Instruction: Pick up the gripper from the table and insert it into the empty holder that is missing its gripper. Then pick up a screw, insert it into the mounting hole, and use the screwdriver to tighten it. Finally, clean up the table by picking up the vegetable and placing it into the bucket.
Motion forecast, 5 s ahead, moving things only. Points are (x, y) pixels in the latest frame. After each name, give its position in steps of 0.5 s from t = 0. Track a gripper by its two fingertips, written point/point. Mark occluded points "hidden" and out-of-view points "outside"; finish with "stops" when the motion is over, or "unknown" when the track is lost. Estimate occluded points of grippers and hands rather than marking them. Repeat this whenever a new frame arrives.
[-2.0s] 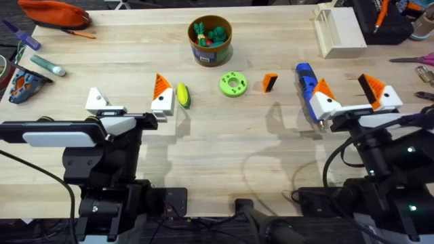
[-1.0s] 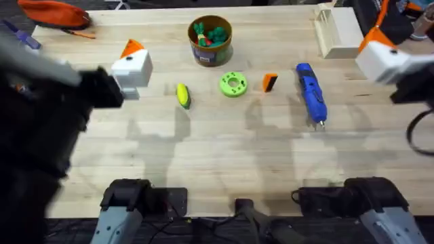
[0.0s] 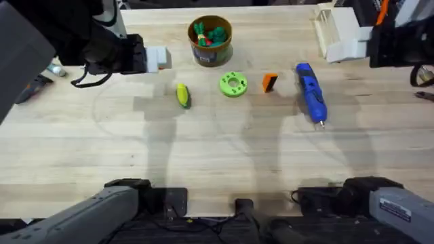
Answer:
left gripper: (104, 72)/(162, 68) (140, 91)/(192, 85) (152, 98)/(196, 94) (165, 97)/(185, 97) (165, 91)/(181, 93) (160, 85)/(179, 87) (134, 77)/(170, 77) (101, 69)/(158, 65) (77, 67)/(141, 52) (65, 77)/(130, 60) (55, 54)/(135, 40)

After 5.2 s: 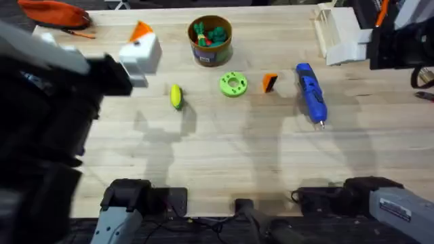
left gripper: (49, 33)/(140, 21) (128, 67)/(196, 82) (152, 78)/(214, 109) (168, 85)/(222, 125) (180, 95)/(226, 137) (187, 99)/(229, 149) stops
right gripper: (338, 56)/(406, 54) (338, 56)/(406, 54) (338, 56)/(406, 54) (338, 56)/(406, 54) (338, 56)/(406, 54) (338, 56)/(406, 54) (338, 56)/(406, 54) (338, 56)/(406, 54) (334, 57)/(401, 54) (314, 63)/(379, 58) (296, 69)/(353, 63)

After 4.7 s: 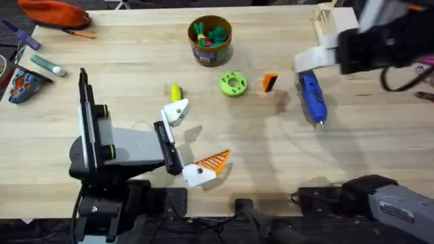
right gripper: (307, 65)/(370, 59) (289, 72)/(342, 65) (271, 79)/(315, 71) (263, 82)/(300, 75) (261, 83)/(292, 77) (258, 84)/(285, 80) (262, 79)/(282, 76) (262, 79)/(280, 76) (265, 79)/(278, 78) (268, 80)/(275, 80) (269, 80)/(275, 80)

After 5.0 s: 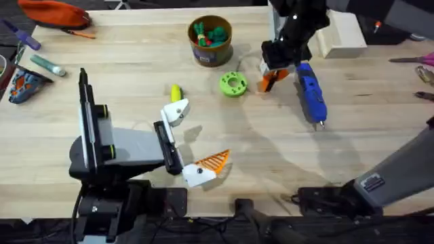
orange gripper finger with black pad: (269, 82) (273, 60) (239, 70) (229, 80) (229, 86) (232, 89) (228, 96) (220, 104) (216, 108) (214, 110) (212, 112)
right gripper: (269, 80)/(275, 80) (273, 57)/(279, 60) (239, 68)/(244, 75) (234, 79)/(237, 86) (237, 84)/(240, 92) (241, 87)/(244, 95) (236, 93)/(240, 101) (228, 101)/(232, 108) (224, 104)/(228, 111) (223, 106)/(227, 113) (221, 108)/(225, 114)

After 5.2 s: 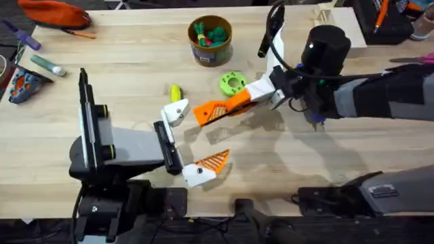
orange gripper finger with black pad: (212, 113) (209, 113) (207, 111) (206, 111) (205, 111) (205, 111) (204, 110) (203, 110) (201, 109) (196, 110) (193, 110)
right gripper: (220, 108)/(224, 115) (218, 108)/(222, 115) (216, 106)/(220, 113) (215, 106)/(219, 113) (214, 106)/(218, 113) (213, 106)/(217, 114) (212, 106)/(216, 114) (210, 106)/(215, 114) (207, 106)/(211, 114) (204, 106)/(208, 114) (202, 106)/(205, 115)

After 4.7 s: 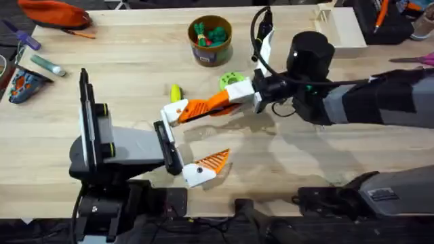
orange gripper finger with black pad: (194, 110) (192, 110) (186, 111) stops
right gripper: (203, 106)/(206, 115) (201, 106)/(204, 115) (195, 106)/(199, 115) stops

